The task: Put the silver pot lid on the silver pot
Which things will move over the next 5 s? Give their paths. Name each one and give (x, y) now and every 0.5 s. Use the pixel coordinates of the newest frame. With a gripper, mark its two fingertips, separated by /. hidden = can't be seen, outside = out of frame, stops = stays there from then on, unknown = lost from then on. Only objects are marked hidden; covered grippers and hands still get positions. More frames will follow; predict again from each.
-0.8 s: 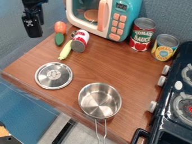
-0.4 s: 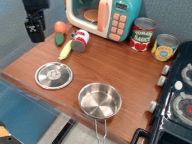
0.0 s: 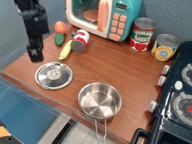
silver pot lid: (54, 76) (51, 78) (49, 80) (50, 80) (51, 80) (51, 79) (55, 73) (75, 71) (95, 81) (101, 94) (100, 98)
black robot gripper: (37, 61)/(40, 55) (42, 75)/(46, 68) (47, 84)/(50, 76) (50, 84)/(52, 77) (50, 81)/(52, 79) (50, 80)/(52, 78) (54, 73)/(56, 71) (74, 71)/(75, 69) (94, 83)/(95, 80) (100, 96)/(101, 93) (99, 101)/(100, 98)

